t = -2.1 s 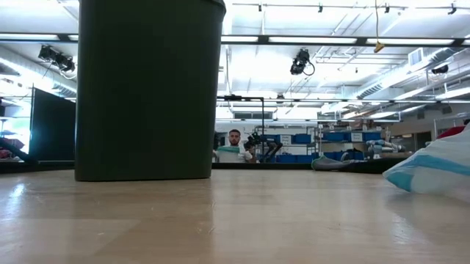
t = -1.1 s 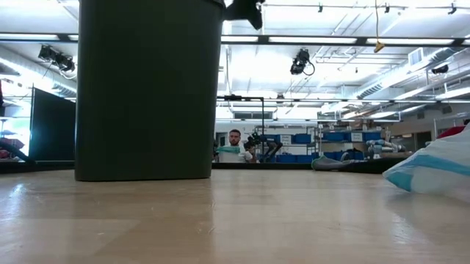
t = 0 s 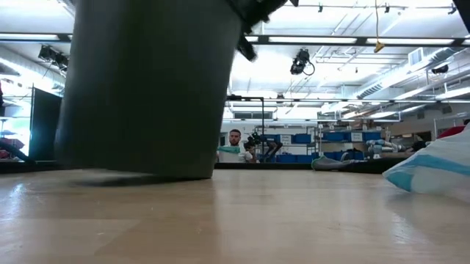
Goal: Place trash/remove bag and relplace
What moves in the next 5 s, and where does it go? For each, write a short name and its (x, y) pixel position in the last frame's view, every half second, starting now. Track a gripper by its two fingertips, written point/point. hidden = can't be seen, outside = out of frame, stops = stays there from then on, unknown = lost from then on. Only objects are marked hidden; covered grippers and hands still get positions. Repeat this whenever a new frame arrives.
dark green trash bin: (149, 76) (190, 75) (249, 73) (272, 75) (278, 76) (277, 75) (273, 72) (266, 73) (257, 78) (253, 82) (244, 83)
light blue filled trash bag: hidden hidden (93, 5) (140, 32) (181, 69) (178, 90) (164, 91) (115, 92) (105, 103) (104, 119) (108, 115)
robot's left gripper: outside outside outside outside outside outside outside outside (155, 16)/(156, 16) (161, 70)/(167, 71) (172, 42)/(181, 39)
robot's right gripper: (202, 44)/(207, 52) (226, 41)/(227, 43) (274, 23)/(275, 24) (280, 21)/(281, 22) (283, 20)/(283, 21) (278, 9)/(279, 11) outside outside/(275, 1) (266, 7)/(266, 9) (262, 10)/(262, 11) (257, 14)/(257, 16)

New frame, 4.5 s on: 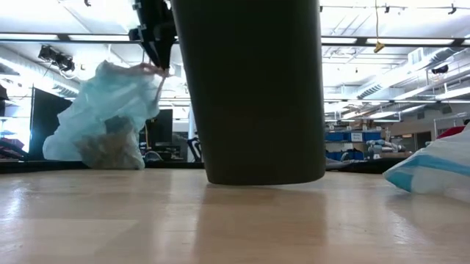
dark green trash bin: (253, 82) (244, 83) (235, 83) (235, 83) (250, 81) (256, 79) (243, 82) stops
light blue filled trash bag: (104, 119) (108, 115) (111, 112) (114, 110) (117, 110) (120, 112) (114, 130) (112, 136) stops
robot's left gripper: (161, 70)/(167, 71) (172, 42)/(181, 39) (167, 11)/(178, 5) (144, 33)/(156, 38) (158, 20)/(173, 24) (171, 21)/(190, 20) (173, 7)/(193, 1) outside outside outside outside
robot's right gripper: (262, 10)/(262, 11) (257, 14)/(257, 16) (242, 23)/(242, 25) (228, 36)/(228, 38) (232, 4)/(232, 10) (227, 2)/(229, 16) outside outside (360, 5)/(356, 20) (398, 76)/(390, 93) (449, 133)/(434, 147)

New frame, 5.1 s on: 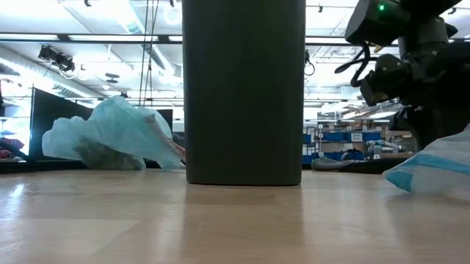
white bag with blue drawstring: (446, 166) (438, 154) (430, 143) (383, 90) (336, 36) (313, 17) (297, 6) hidden hidden (283, 1) (280, 5)
robot's right gripper: (455, 139)/(439, 152) outside (410, 117)/(410, 117) (363, 8)/(363, 8) outside outside outside outside outside outside outside

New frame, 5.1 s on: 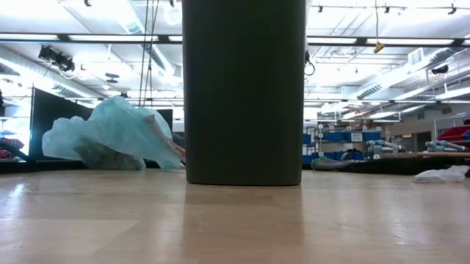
white bag with blue drawstring: (279, 6) (279, 4) (269, 3) (259, 2) (258, 2) (268, 3) hidden hidden (220, 1) stops
robot's right gripper: outside outside outside outside outside (266, 20)/(266, 20) outside (244, 25)/(244, 25) (262, 6)/(263, 11) outside outside

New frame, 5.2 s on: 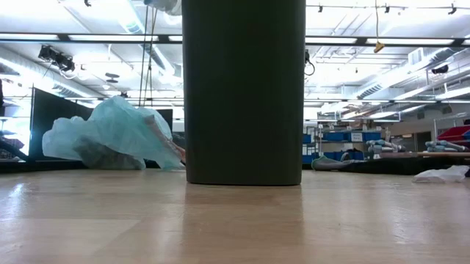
white bag with blue drawstring: (217, 1) (220, 1) (228, 1) (236, 1) (240, 4) (244, 7) (247, 8) (249, 7) stops
robot's left gripper: outside outside outside (204, 19)/(204, 19) (199, 43)/(199, 43) (186, 45)/(187, 45) (188, 42)/(189, 42) (194, 32)/(194, 32) (195, 8)/(196, 8) stops
robot's right gripper: outside outside outside outside (288, 42)/(288, 42) (293, 48)/(293, 48) (295, 40)/(295, 41) (297, 27)/(298, 30) (299, 12)/(299, 14) (295, 19)/(296, 19) outside

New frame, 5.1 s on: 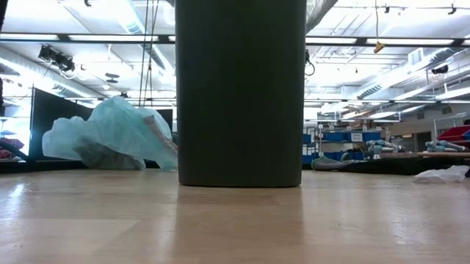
dark green trash bin: (240, 82) (240, 82) (239, 81) (235, 79) (238, 80) (244, 82) (250, 80) (257, 79) (263, 82) stops
white bag with blue drawstring: (248, 4) (248, 4) (244, 4) (234, 2) (240, 2) (248, 1) hidden hidden hidden hidden hidden
robot's left gripper: (197, 6)/(197, 6) (195, 8)/(196, 8) (196, 20)/(197, 20) (190, 24)/(191, 24) (194, 16)/(194, 15) (188, 7)/(188, 6) (185, 0)/outside outside outside stops

